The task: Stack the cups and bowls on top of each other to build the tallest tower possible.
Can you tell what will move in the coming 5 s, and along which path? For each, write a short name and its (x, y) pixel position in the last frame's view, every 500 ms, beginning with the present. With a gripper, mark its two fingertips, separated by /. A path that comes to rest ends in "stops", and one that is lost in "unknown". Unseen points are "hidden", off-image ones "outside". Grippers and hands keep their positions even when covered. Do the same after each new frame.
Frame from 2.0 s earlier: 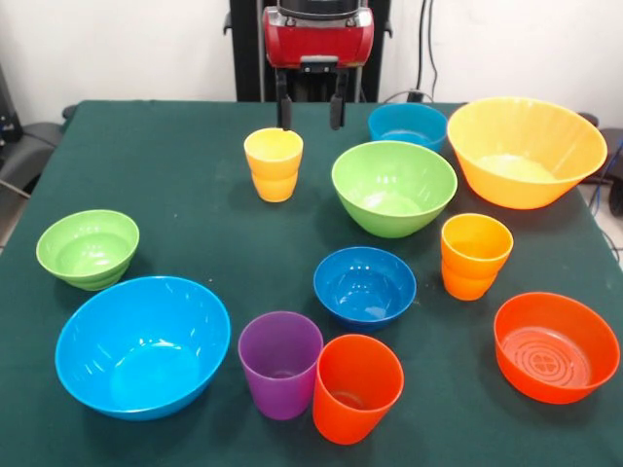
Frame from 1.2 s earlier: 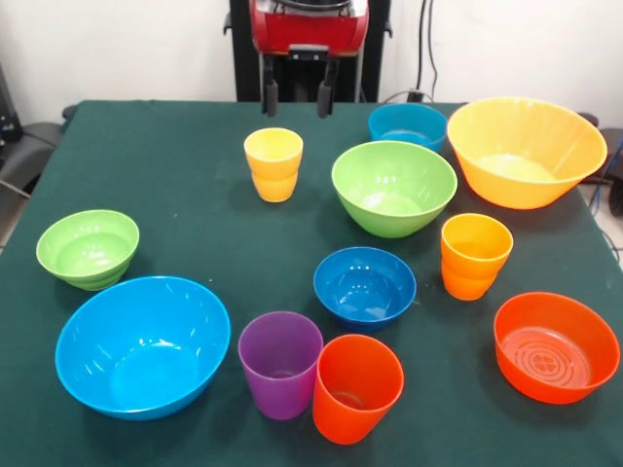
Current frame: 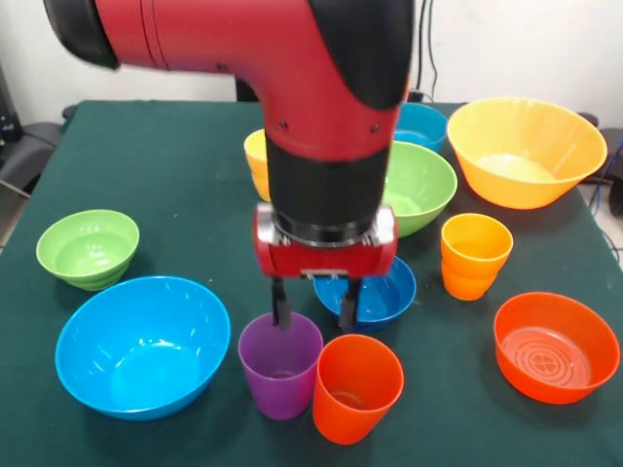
red-orange cup: (356, 388) (356, 388) (356, 388) (356, 388) (356, 388) (356, 388) (356, 388) (356, 388) (356, 388) (361, 392) (365, 398)
gripper: (341, 324)/(294, 324) (359, 350)/(311, 350) (343, 349)/(294, 349) (338, 347)/(289, 347) (376, 328)/(329, 332) (395, 298)/(351, 309) (367, 293)/(324, 307) (334, 279)/(292, 292) (314, 295)/(274, 307) (317, 315)/(277, 327) (334, 312)/(294, 326)

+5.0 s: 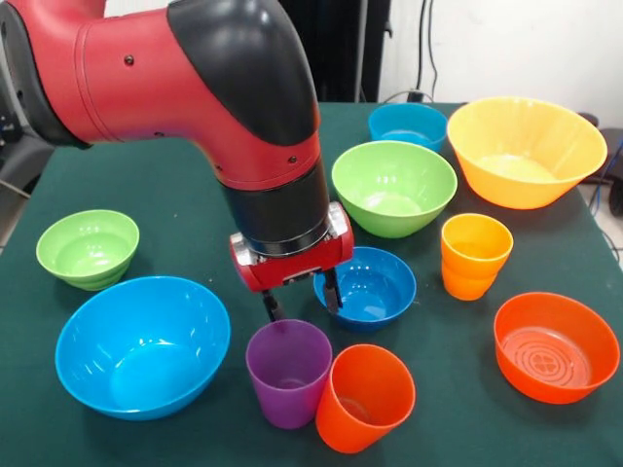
purple cup: (289, 373) (288, 376) (270, 370) (264, 368) (274, 361) stops
red-orange cup: (365, 398) (367, 401) (350, 400) (345, 401) stops
gripper: (334, 312)/(295, 326) (341, 315)/(301, 328) (357, 308)/(317, 323) (338, 302)/(297, 315) (320, 295)/(278, 307) (318, 276)/(275, 287) (326, 280)/(284, 292) (333, 300)/(292, 312) (333, 307)/(292, 319) (335, 315)/(294, 327) (334, 326)/(296, 338)

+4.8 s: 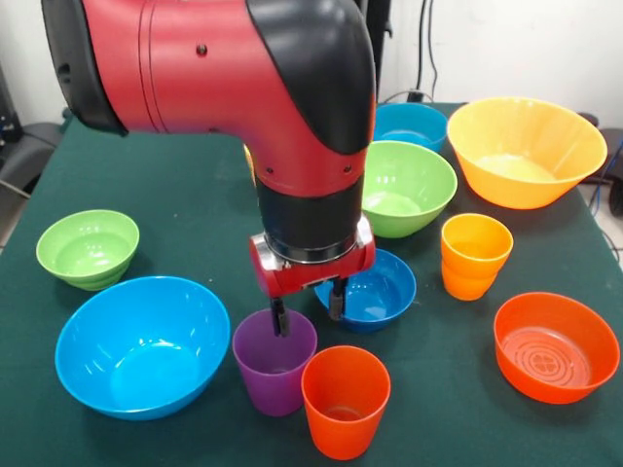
purple cup: (274, 361) (267, 357) (259, 353) (250, 350) (253, 320) (262, 269) (251, 198) (235, 112) (221, 31) (210, 1) (207, 2)
large blue bowl: (143, 347) (136, 347) (129, 346) (122, 345) stops
gripper: (335, 319)/(296, 331) (332, 331)/(294, 343) (305, 348)/(293, 352) (291, 352)/(291, 352) (293, 330)/(293, 330) (304, 280)/(304, 280) (305, 230)/(305, 230) (283, 146)/(283, 146) (271, 50)/(271, 50) outside outside

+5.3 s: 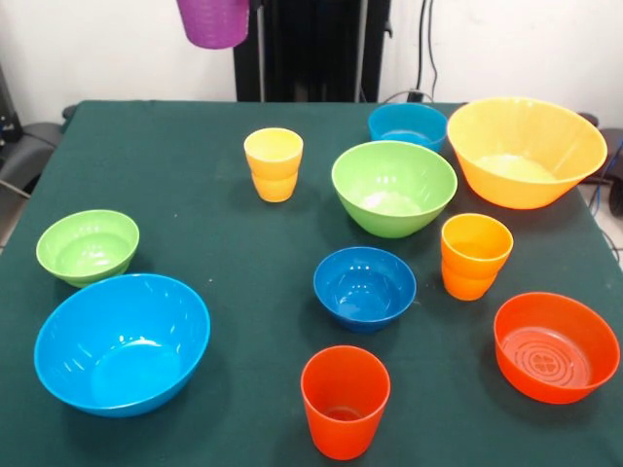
purple cup: (211, 4) (232, 1) (242, 14) (248, 48) (253, 73) (255, 90) (256, 99) (261, 100) (258, 94) (252, 84) (254, 75)
gripper: (252, 6)/(252, 6) outside (276, 30)/(276, 30) (278, 67)/(278, 67) (282, 88)/(282, 88) (283, 106)/(283, 106) (282, 112)/(282, 112) (288, 114)/(288, 114) (283, 109)/(283, 109) (278, 99)/(278, 99) (280, 89)/(280, 89)

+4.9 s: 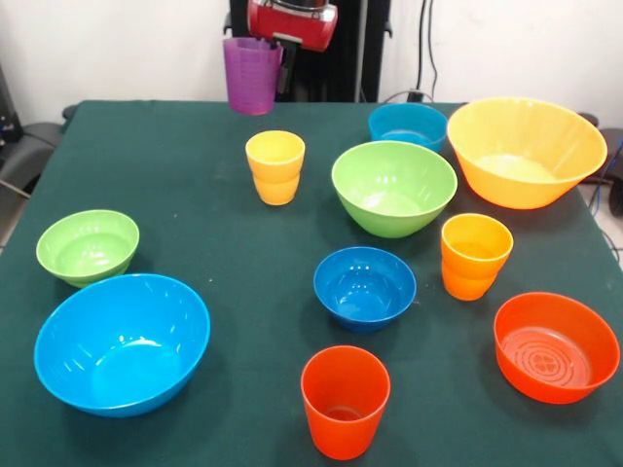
purple cup: (253, 75) (260, 75) (266, 86) (269, 98) (273, 110) (279, 120) (281, 126) (278, 130) (274, 134) (270, 140) (264, 140)
pale yellow cup: (275, 166) (275, 166) (275, 166) (275, 166) (275, 162) (276, 160) (276, 160) (275, 163) (272, 167) (268, 170) (261, 170)
gripper: (279, 91)/(279, 91) (287, 90)/(287, 90) (294, 101)/(294, 101) (296, 113)/(296, 113) (301, 124)/(301, 124) (305, 136)/(305, 136) (308, 140)/(308, 140) (306, 147)/(306, 147) (301, 153)/(301, 153) (298, 161)/(298, 161) (291, 161)/(291, 161)

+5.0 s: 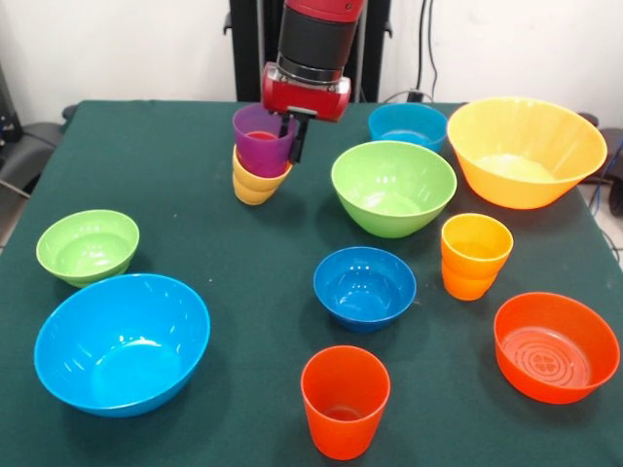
purple cup: (264, 140) (252, 138) (243, 136) (234, 131) (229, 124) (225, 120) (221, 121) (224, 125) (224, 134) (220, 141) (224, 142)
pale yellow cup: (261, 170) (250, 169) (241, 168) (233, 167) (229, 166) stops
gripper: (290, 161)/(290, 161) (279, 159)/(279, 159) (267, 157)/(267, 157) (261, 152)/(261, 152) (257, 142)/(257, 142) (252, 141)/(252, 141) (250, 140)/(250, 140) (254, 148)/(254, 148) (257, 150)/(255, 150) (272, 153)/(242, 147) (274, 152)/(243, 147)

